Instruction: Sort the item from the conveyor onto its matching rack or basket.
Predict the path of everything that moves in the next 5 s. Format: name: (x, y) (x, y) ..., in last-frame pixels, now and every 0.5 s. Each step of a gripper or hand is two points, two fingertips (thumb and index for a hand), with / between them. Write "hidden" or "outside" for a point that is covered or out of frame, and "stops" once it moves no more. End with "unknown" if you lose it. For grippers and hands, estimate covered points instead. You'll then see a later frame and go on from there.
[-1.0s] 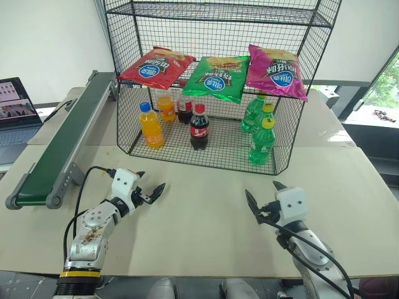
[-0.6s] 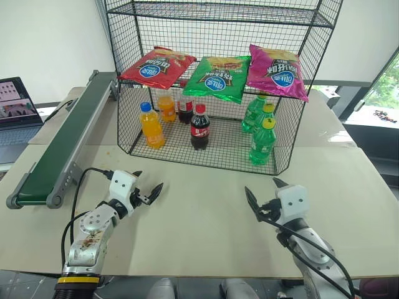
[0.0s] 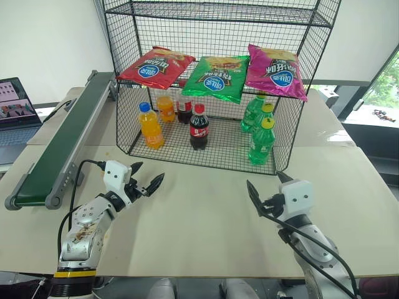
red chip bag: (157, 67) (164, 64) (52, 51) (76, 69) (85, 95) (77, 111) (66, 129) (51, 153) (38, 175) (29, 189) (64, 129)
left gripper: (143, 162)/(165, 173) (142, 164)/(164, 174) (142, 162)/(164, 173) (121, 161)/(146, 170) (96, 159)/(123, 166) outside (10, 196)/(20, 218) (20, 190)/(32, 211) (18, 192)/(28, 208) (19, 196)/(21, 202) (67, 111)/(71, 120)
right gripper: (247, 180)/(277, 171) (244, 183)/(274, 174) (243, 181)/(272, 171) (229, 173)/(255, 158) (214, 164)/(236, 141) (185, 177)/(191, 142) (173, 177)/(176, 137) (174, 175)/(178, 134) (174, 175)/(178, 134) (173, 173)/(178, 131) (192, 136)/(212, 103)
human hand: outside (146, 65)/(148, 72) (37, 38)/(35, 43) outside outside outside outside outside outside outside outside

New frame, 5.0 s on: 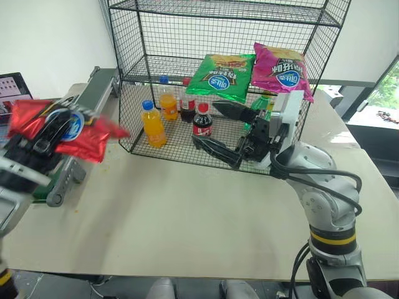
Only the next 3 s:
red chip bag: (64, 129) (142, 53) (158, 26) (164, 69) (160, 65) (168, 65) (166, 64)
left gripper: (67, 111)/(71, 120) (141, 29)/(143, 37) (154, 3)/(156, 11) (157, 64)/(159, 69) (152, 58)/(155, 66) (160, 52)/(161, 76) (156, 50)/(156, 81)
right gripper: (192, 136)/(212, 103) (198, 116)/(232, 87) (205, 114)/(238, 85) (205, 105)/(240, 77) (205, 105)/(240, 78) (206, 104)/(241, 77) (208, 112)/(241, 86)

